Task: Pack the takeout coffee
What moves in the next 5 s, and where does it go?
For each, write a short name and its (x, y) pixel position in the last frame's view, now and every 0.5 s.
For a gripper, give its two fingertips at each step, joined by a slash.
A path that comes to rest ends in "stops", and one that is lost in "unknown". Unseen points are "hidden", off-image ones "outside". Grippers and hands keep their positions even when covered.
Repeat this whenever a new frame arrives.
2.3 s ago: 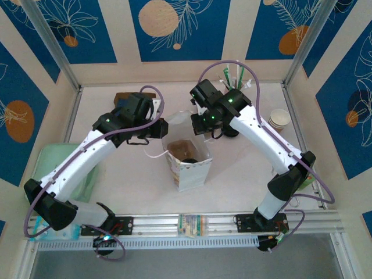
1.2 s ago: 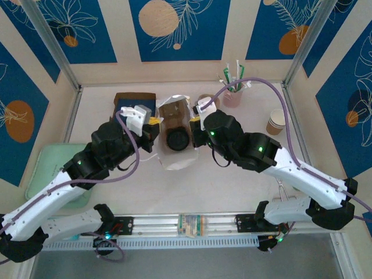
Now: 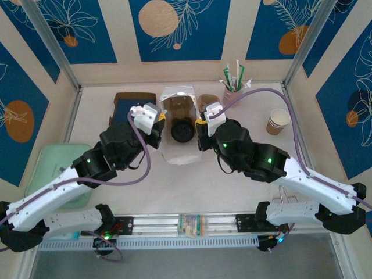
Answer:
white paper bag: (180, 125) (187, 132) (189, 141) (192, 144) (194, 143) stops
brown pulp cup carrier: (181, 117) (183, 131) (188, 147) (193, 150) stops
coffee cup with black lid: (183, 130) (185, 146) (189, 159) (194, 161) stops
robot's left gripper: (161, 113)/(163, 114) (168, 106)/(170, 107) (168, 115)/(170, 116) (172, 117)/(174, 118) (169, 112)/(180, 114) (164, 107)/(179, 110) (155, 106)/(171, 110) (136, 117)/(149, 114) (134, 138)/(146, 134) (133, 142)/(145, 137) (133, 145)/(144, 141)
robot's right gripper: (201, 119)/(201, 119) (208, 120)/(208, 120) (208, 129)/(208, 129) (213, 128)/(213, 128) (208, 124)/(217, 125) (210, 113)/(223, 113) (225, 98)/(239, 100) (230, 88)/(243, 92) (228, 82)/(241, 85) (231, 79)/(244, 82) (231, 80)/(241, 83)

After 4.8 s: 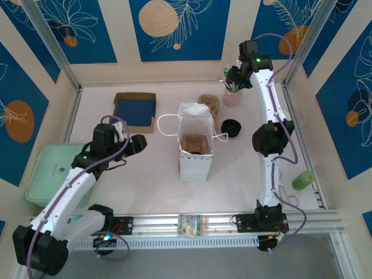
robot's right gripper: (231, 81)/(242, 84) (231, 82)/(240, 84) (234, 81)/(239, 82) (238, 80)/(238, 80) (240, 77)/(240, 77) (241, 72)/(241, 72) (240, 81)/(240, 81) (238, 82)/(244, 83) (233, 84)/(245, 85) (229, 93)/(239, 95) (231, 88)/(236, 89)

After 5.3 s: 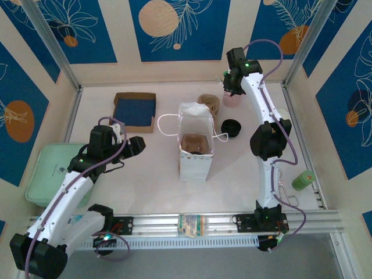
white wrapped straw: hidden hidden hidden hidden hidden (231, 81) (231, 80) (231, 77) (232, 73) (223, 74) (213, 89)
robot's left gripper: (131, 147)/(143, 142) (131, 147)/(143, 142) (131, 147)/(143, 142) (131, 147)/(143, 142) (130, 138)/(142, 135) (129, 138)/(141, 135) (127, 133)/(140, 131) (126, 132)/(139, 129) (125, 130)/(138, 127) stops
robot's right gripper: (232, 89)/(236, 90) (231, 91)/(236, 92) (229, 91)/(235, 92) (231, 93)/(233, 93) (234, 91)/(235, 92) (237, 90)/(238, 90) (239, 82)/(240, 82) (240, 81)/(240, 81) (239, 79)/(239, 79) (233, 82)/(233, 82) (224, 102)/(225, 102)

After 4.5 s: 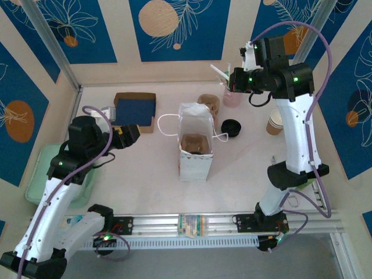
white wrapped straw: (223, 74) (213, 89) (203, 104) (204, 109) (203, 117) (202, 117) (201, 116) (199, 116) (197, 117) (196, 119) (196, 123)
robot's right gripper: (232, 82)/(233, 82) (224, 102)/(225, 102) (222, 111)/(222, 111) (223, 116)/(223, 116) (222, 122)/(222, 122) (219, 124)/(219, 124) (215, 120)/(215, 120) (208, 115)/(208, 115) (204, 116)/(205, 116) (203, 119)/(203, 119) (202, 123)/(202, 123)

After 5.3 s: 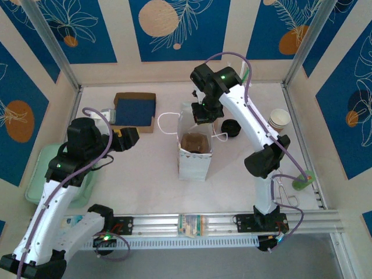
white wrapped straw: (195, 126) (195, 127) (196, 135) (198, 148) stops
robot's left gripper: (124, 131)/(138, 130) (125, 131)/(138, 130) (125, 131)/(138, 130) (125, 131)/(138, 130) (127, 128)/(140, 127) (132, 121)/(145, 119) (140, 113)/(151, 110) (141, 107)/(151, 105) (143, 110)/(152, 108) (144, 114)/(151, 113) (145, 114)/(152, 113)
robot's right gripper: (202, 123)/(202, 123) (202, 125)/(202, 125) (196, 120)/(204, 120) (196, 115)/(204, 113) (196, 107)/(218, 104) (215, 101)/(236, 105) (226, 104)/(246, 108) (230, 106)/(250, 112) (231, 109)/(251, 115) stops

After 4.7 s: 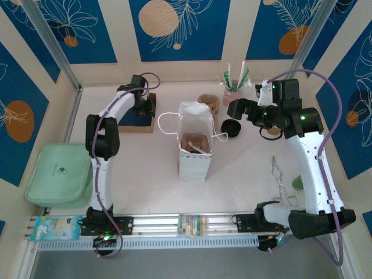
robot's left gripper: (144, 114)/(152, 113) (146, 113)/(153, 113) (147, 114)/(154, 113) (149, 114)/(152, 114) (149, 114)/(150, 114) (147, 108)/(148, 108) (146, 103)/(147, 103) (152, 102)/(153, 102) (143, 103)/(144, 102) (135, 102)/(136, 101) (131, 103)/(132, 103)

